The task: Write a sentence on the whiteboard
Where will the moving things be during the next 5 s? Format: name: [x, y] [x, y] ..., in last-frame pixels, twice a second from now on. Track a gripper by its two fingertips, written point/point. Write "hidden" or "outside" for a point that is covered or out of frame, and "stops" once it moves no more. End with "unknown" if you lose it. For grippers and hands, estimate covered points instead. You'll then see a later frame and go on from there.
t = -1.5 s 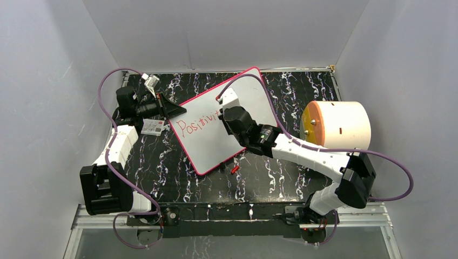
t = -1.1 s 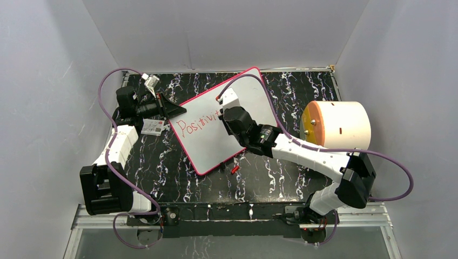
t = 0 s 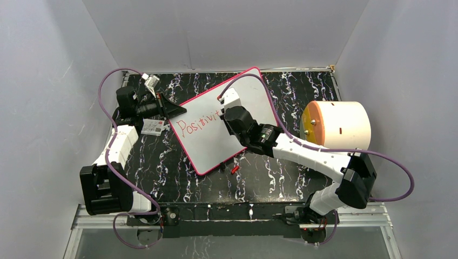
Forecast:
red marker: [223, 112] [226, 110] [227, 108] [227, 108] [226, 110] [226, 112] [226, 114] [227, 120] [218, 136] [207, 144] [199, 145]
robot's right gripper: [230, 117]/[231, 117] [230, 114]/[231, 114] [230, 113]/[232, 112] [230, 113]/[232, 112] [230, 115]/[231, 114] [231, 119]/[232, 118] [231, 123]/[233, 122] [230, 126]/[231, 125] [222, 137]/[223, 136] [213, 145]/[214, 144] [206, 143]/[207, 142]

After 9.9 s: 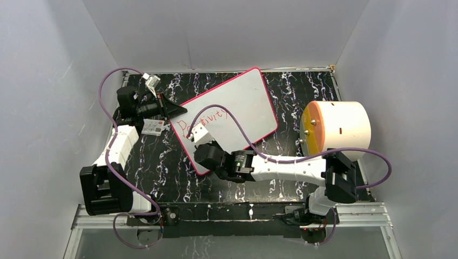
red marker: [198, 147] [205, 145] [205, 144] [203, 143] [204, 144] [204, 144] [205, 145] [203, 143] [204, 143] [209, 140] [211, 139]
robot's right gripper: [207, 149]/[208, 148] [213, 145]/[214, 144] [211, 144]/[212, 143] [210, 144]/[211, 143] [211, 145]/[212, 144] [212, 147]/[214, 146] [213, 147]/[214, 146] [212, 144]/[213, 143] [212, 143]/[214, 142] [215, 141]/[216, 140] [216, 142]/[218, 141]

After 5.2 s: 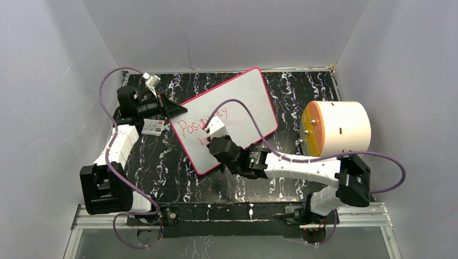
red marker: [210, 140] [211, 139] [211, 139] [212, 138] [211, 139] [211, 140] [214, 140] [218, 139] [220, 137] stops
robot's right gripper: [215, 143]/[217, 143] [216, 142]/[218, 142] [218, 141]/[219, 140] [217, 139]/[218, 139] [216, 141]/[217, 140] [217, 144]/[219, 143] [220, 143]/[221, 143] [221, 141]/[223, 140] [222, 139]/[223, 138] stops

